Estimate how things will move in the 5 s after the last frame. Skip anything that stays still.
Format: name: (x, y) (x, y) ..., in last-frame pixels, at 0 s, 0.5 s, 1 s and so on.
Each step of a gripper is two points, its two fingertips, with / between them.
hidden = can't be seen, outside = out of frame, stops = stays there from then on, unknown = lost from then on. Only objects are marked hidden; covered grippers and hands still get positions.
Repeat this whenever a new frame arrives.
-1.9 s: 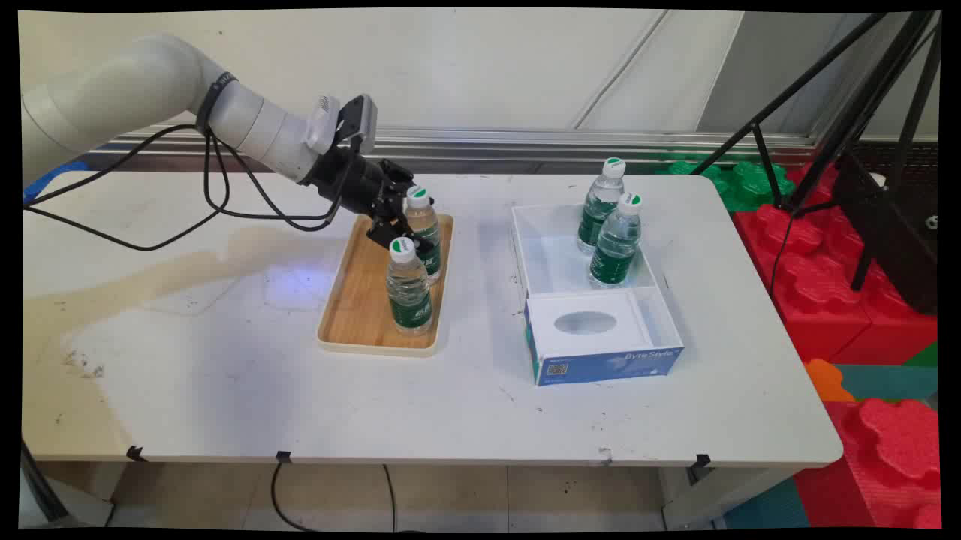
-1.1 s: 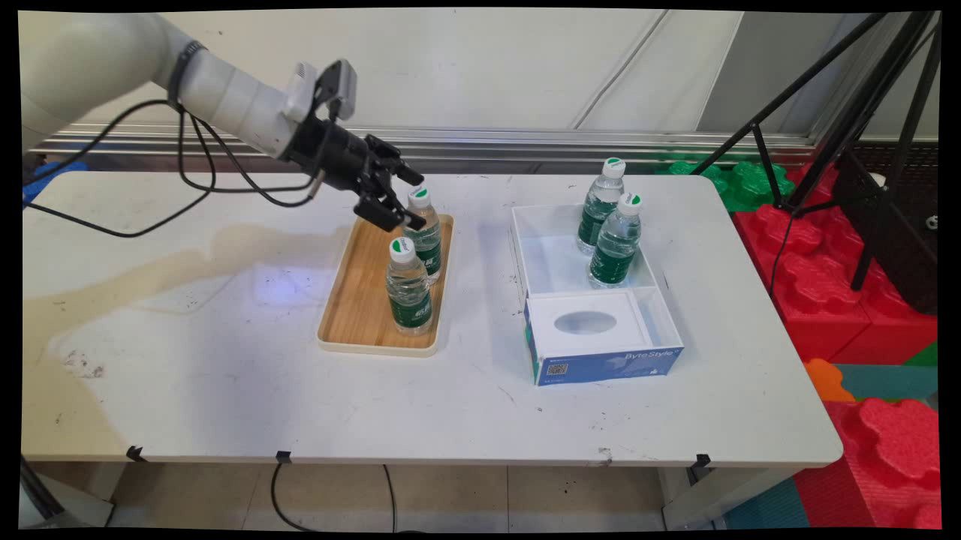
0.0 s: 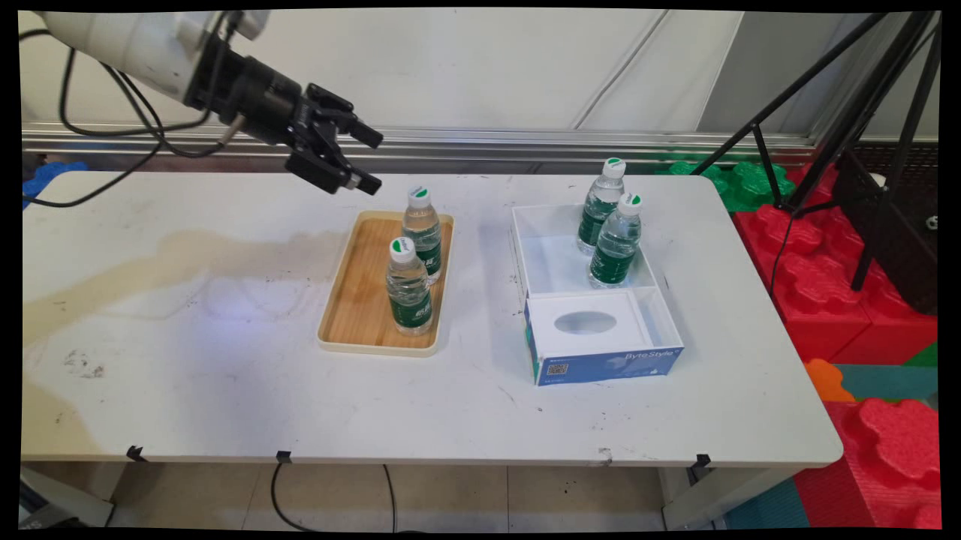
black robot gripper: (375, 187)/(378, 141) (364, 171)/(368, 124) (389, 156)/(390, 108) (457, 164)/(454, 115) (517, 179)/(510, 130) (562, 208)/(553, 161) (598, 235)/(589, 189) (618, 254)/(608, 208) (633, 258)/(623, 216) (641, 254)/(633, 221) (644, 246)/(637, 217)

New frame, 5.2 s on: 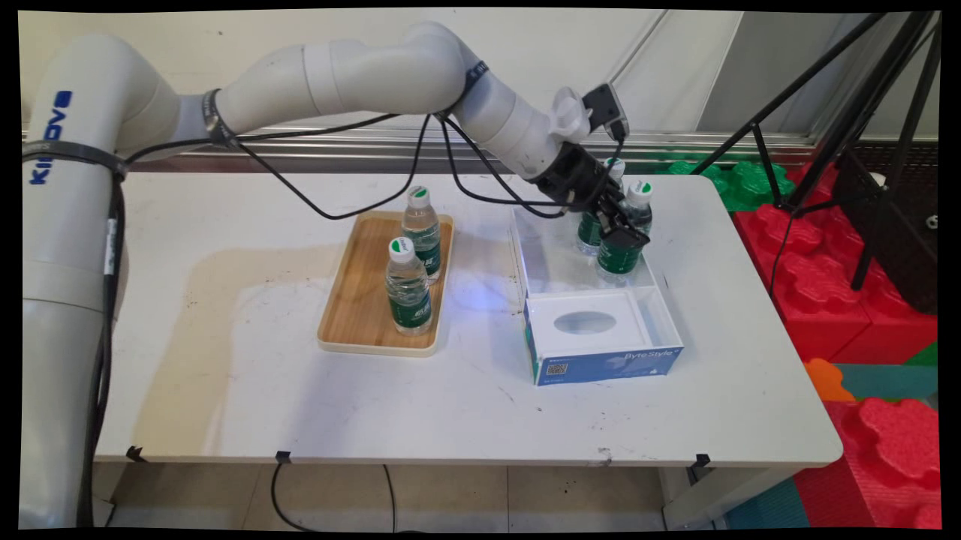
water bottle with green label: (626, 233) (618, 216) (601, 187) (571, 155) (519, 129) (460, 105) (407, 85) (386, 84) (395, 118) (404, 153) (411, 178)
black robot gripper: (646, 241)/(638, 213) (639, 223)/(631, 195) (622, 192)/(616, 162) (592, 163)/(586, 131) (538, 136)/(534, 102) (478, 108)/(475, 74) (422, 84)/(422, 51) (401, 84)/(402, 53) (409, 121)/(409, 91) (418, 157)/(418, 129) (425, 183)/(425, 156)

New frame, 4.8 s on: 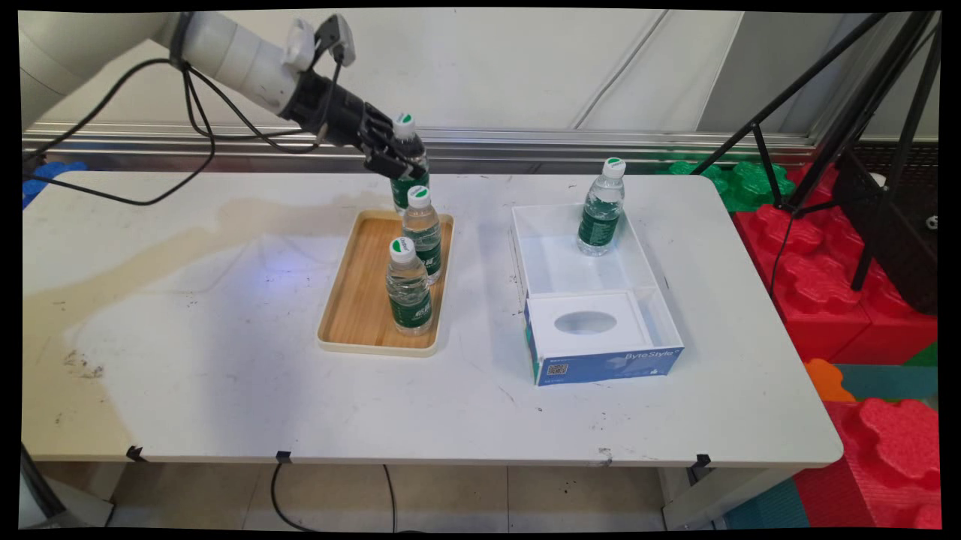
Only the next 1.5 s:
water bottle with green label: (408, 170) (415, 189) (419, 198) (420, 201)
black robot gripper: (422, 174)/(422, 147) (429, 194)/(428, 167) (433, 205)/(431, 177) (434, 208)/(432, 180)

